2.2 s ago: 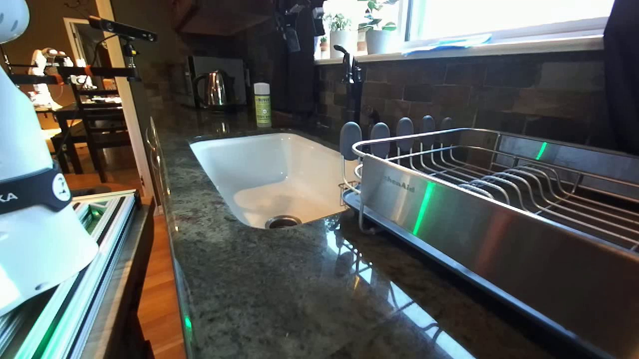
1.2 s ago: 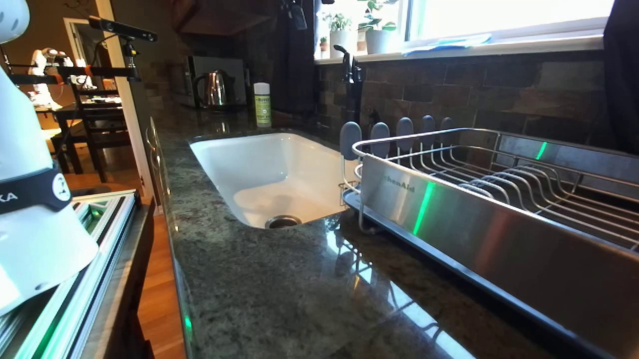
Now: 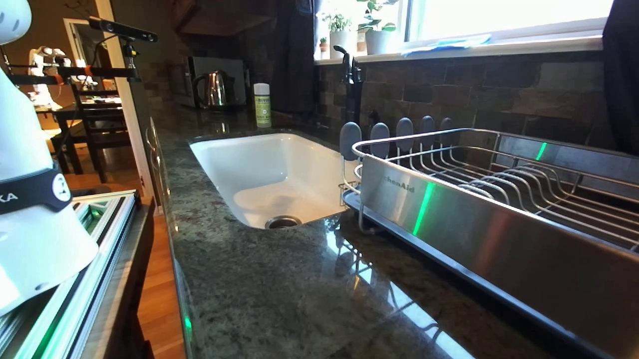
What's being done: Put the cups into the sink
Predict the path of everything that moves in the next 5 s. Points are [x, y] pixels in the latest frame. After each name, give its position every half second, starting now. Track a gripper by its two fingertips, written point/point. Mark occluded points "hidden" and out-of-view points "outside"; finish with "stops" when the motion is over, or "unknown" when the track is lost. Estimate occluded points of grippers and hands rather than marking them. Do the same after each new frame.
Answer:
gripper: outside/[308, 12] outside outside/[340, 12] outside/[346, 18] [518, 56]/[388, 98] [629, 229]/[422, 201] outside/[459, 261] outside/[463, 292] outside/[464, 297] outside/[482, 301] outside/[509, 333]

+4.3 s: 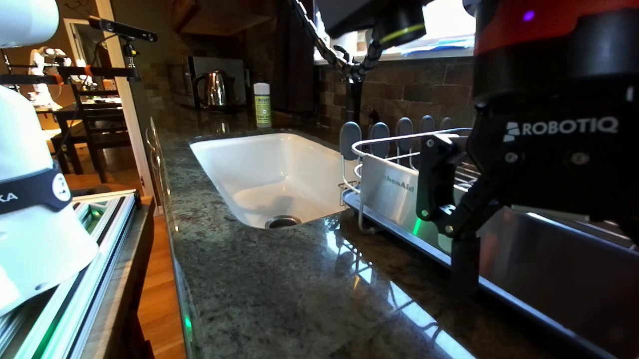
orange cup: hidden hidden hidden [540, 336] [376, 236] [241, 100] [198, 26] [198, 27] [209, 51] [229, 85] [249, 119]
purple cup: hidden hidden hidden [464, 353] [361, 262] [234, 121] [194, 40] [194, 41] [204, 64] [225, 112] [248, 163]
gripper: outside/[472, 298] outside/[492, 313] outside/[534, 347] [504, 321]/[495, 316] [339, 214]/[336, 212] [220, 48]/[219, 48] [191, 1]/outside [192, 1]/outside [201, 29]/[199, 27] [206, 91]/[204, 90] [238, 125]/[236, 125]

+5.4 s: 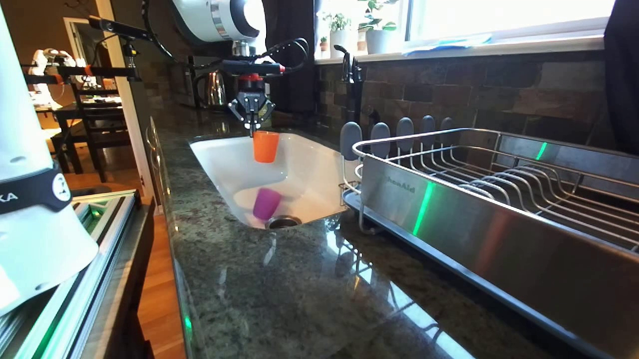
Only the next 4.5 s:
orange cup: [266, 147] [272, 151] [272, 151] [271, 165] [271, 179] [273, 186] stops
purple cup: [266, 203] [316, 208] [316, 218] stops
gripper: [256, 137]/[254, 137] [262, 142]/[261, 142] [262, 142]/[261, 142] [261, 157]/[259, 157] [261, 176]/[260, 177] [267, 179]/[262, 181] [278, 158]/[261, 165] [292, 124]/[268, 132] [289, 97]/[264, 103] [286, 73]/[263, 76]

